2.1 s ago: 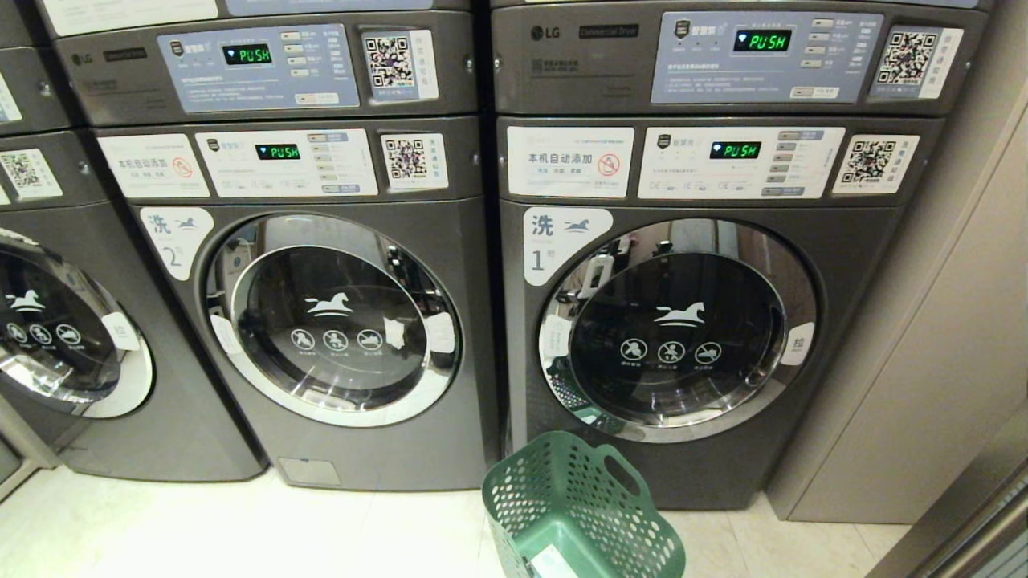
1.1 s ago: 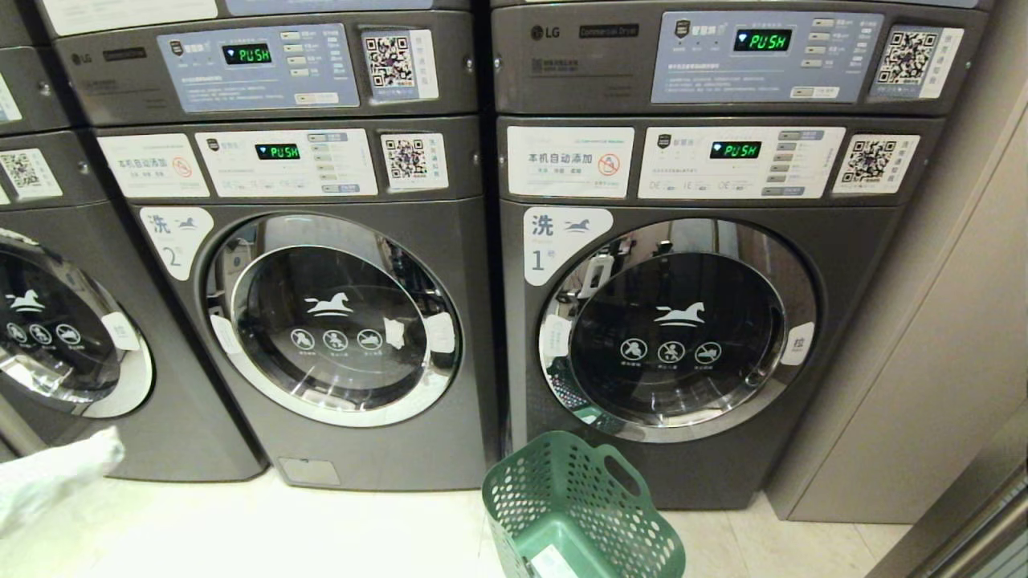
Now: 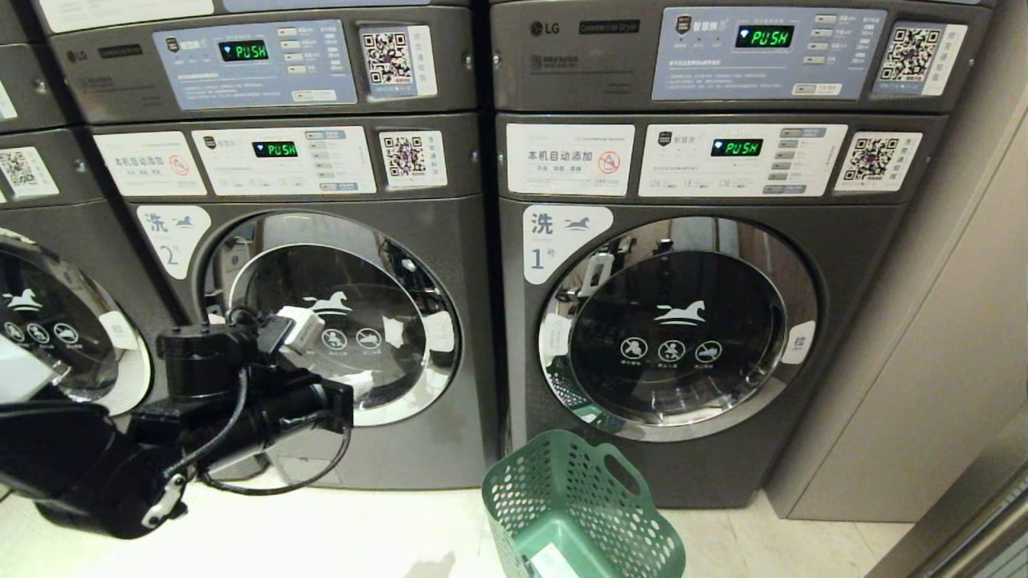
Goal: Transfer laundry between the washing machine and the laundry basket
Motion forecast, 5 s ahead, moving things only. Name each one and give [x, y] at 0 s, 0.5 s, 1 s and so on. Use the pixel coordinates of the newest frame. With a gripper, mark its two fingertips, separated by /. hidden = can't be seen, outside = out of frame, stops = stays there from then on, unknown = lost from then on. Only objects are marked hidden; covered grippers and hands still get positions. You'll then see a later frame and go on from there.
round glass washer door: [329, 320] [329, 320] [329, 320] [329, 320] [329, 320] [329, 320] [329, 320] [330, 322] [335, 336] [340, 353] [339, 356]
green plastic laundry basket: [580, 523] [580, 523] [580, 523] [580, 523] [580, 523] [580, 523] [580, 523] [580, 525] [579, 532] [578, 542] [577, 545]
robot's left gripper: [361, 375]/[363, 376] [363, 368]/[365, 368] [305, 343]/[308, 343] outside outside outside stops

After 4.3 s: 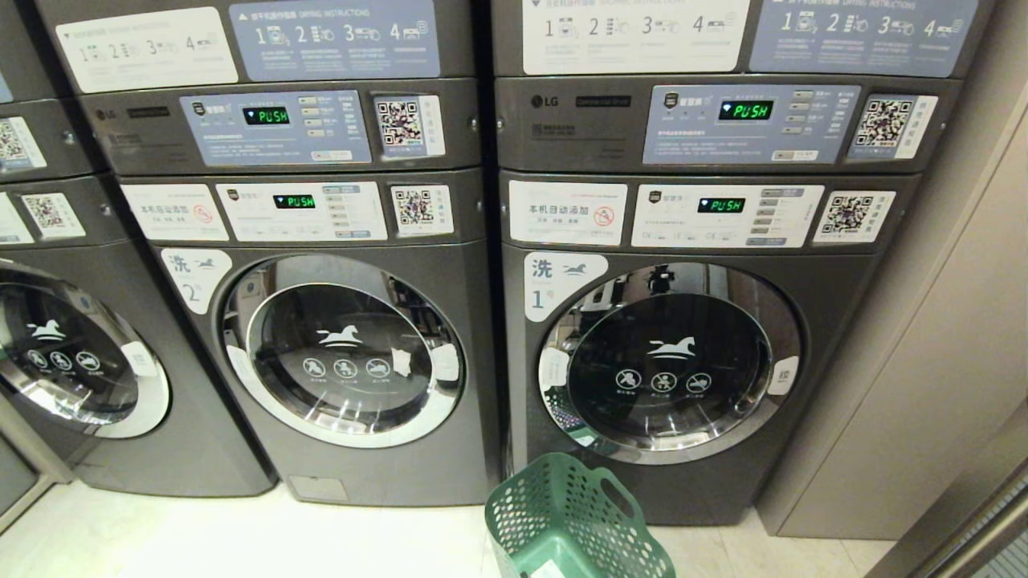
round glass washer door: [340, 352] [339, 355] [338, 358] [336, 363] [327, 373] [319, 381] [314, 365] [306, 345] [300, 332] stops
green plastic laundry basket: [578, 541] [578, 544] [577, 547] [575, 550] [568, 555] [561, 560] [562, 552] [563, 542] stops
robot's left gripper: outside outside outside outside outside outside outside outside outside outside/[2, 503] [269, 367]/[271, 367]

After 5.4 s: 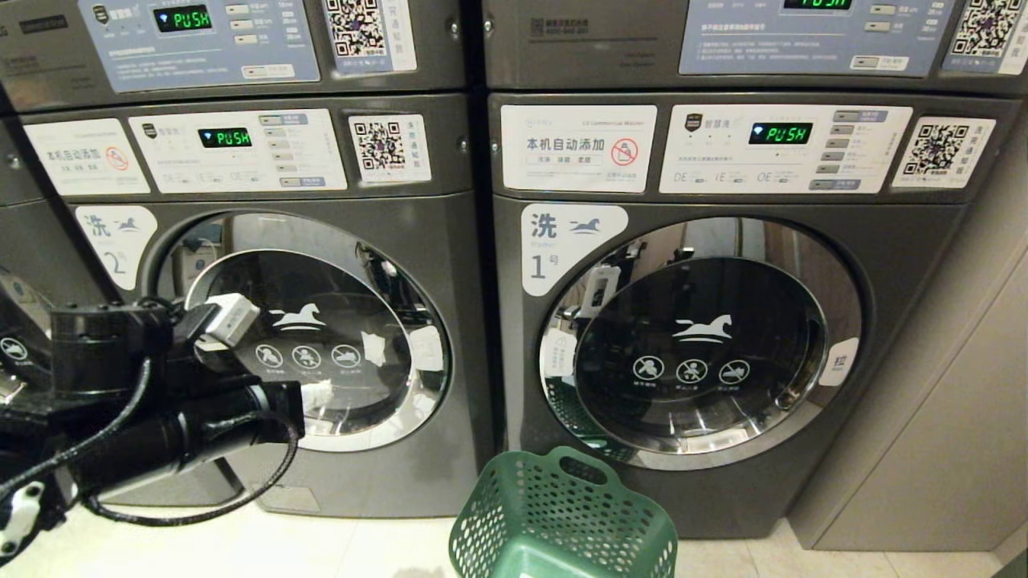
robot's left gripper: [318, 384]/[321, 384] [301, 424]/[303, 424] [297, 424]/[299, 424] [317, 398]/[320, 398] [345, 377]/[347, 377] [353, 371]/[380, 370] [344, 348]/[387, 350] [373, 337]/[409, 341] [376, 350]/[413, 354] [396, 350]/[435, 356] [411, 352]/[449, 359]

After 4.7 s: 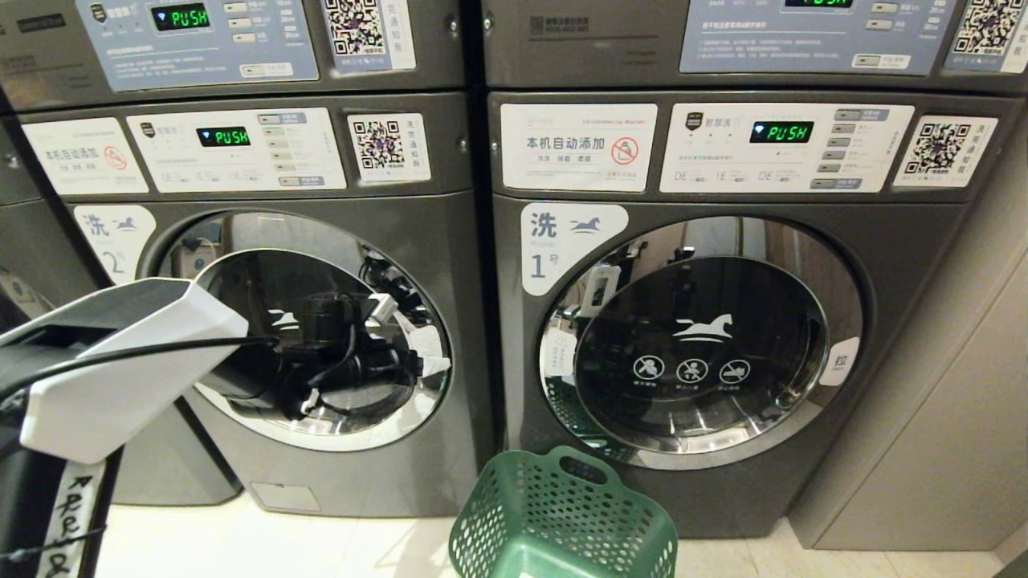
robot's left gripper: [408, 352]/[447, 358] [409, 350]/[447, 357] [407, 345]/[446, 352] [395, 338]/[437, 345] [360, 339]/[405, 343] [378, 329]/[419, 334] [392, 324]/[431, 330] [417, 332]/[452, 341] [427, 332]/[460, 341] [445, 335]/[474, 347] [448, 340]/[475, 353]

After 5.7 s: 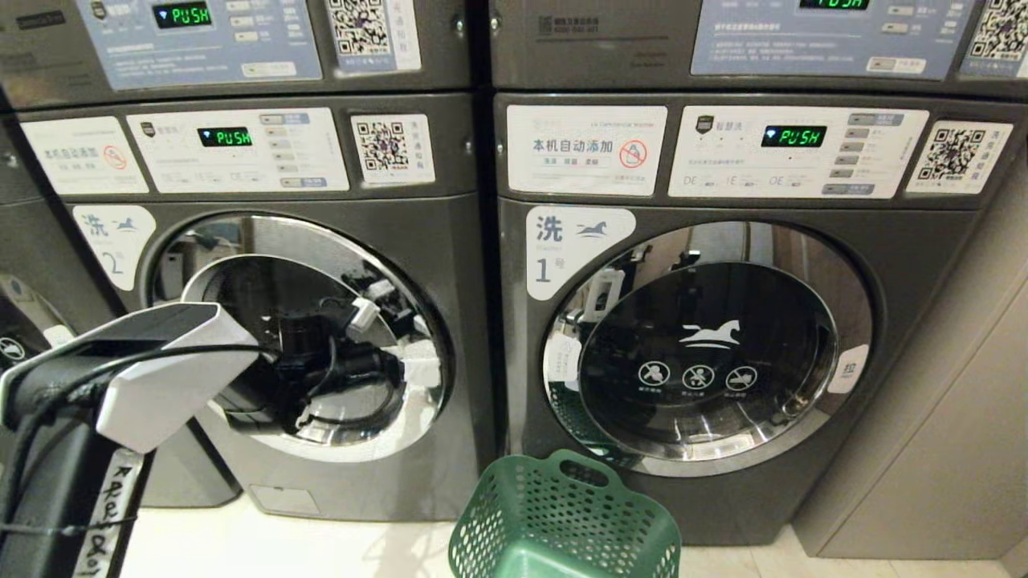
round glass washer door: [296, 339] [290, 346] [284, 352] [279, 357] [259, 374] [218, 406] [157, 425] [104, 436] [78, 434] [70, 433] [80, 434]
robot's left gripper: [446, 350]/[472, 365] [423, 354]/[453, 368] [377, 361]/[411, 370] [341, 370]/[384, 373] [259, 353]/[316, 357] outside/[28, 310] outside outside/[56, 401] outside outside/[77, 438] outside/[107, 466]

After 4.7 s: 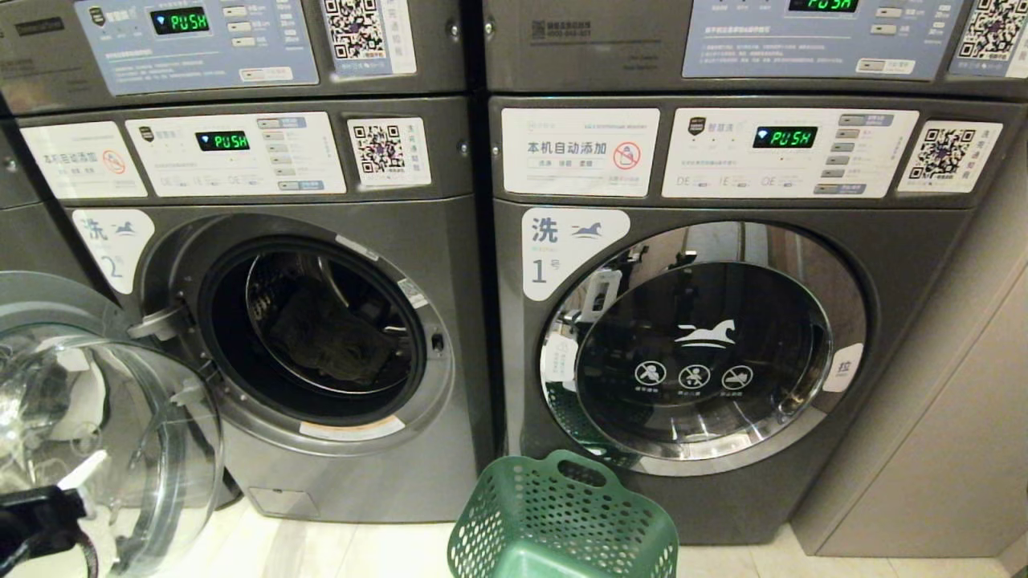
round glass washer door: [71, 433] [84, 435] [106, 435] [129, 435] [129, 435] [110, 435] [70, 432] [38, 423] [33, 413] [35, 404] [35, 403]
robot's left gripper: outside/[95, 445] outside/[118, 465] [48, 526]/[158, 522] [70, 460]/[176, 451] [112, 369]/[206, 362] [28, 411]/[137, 394] outside/[5, 419] outside outside/[1, 393] [51, 470]/[160, 472] outside

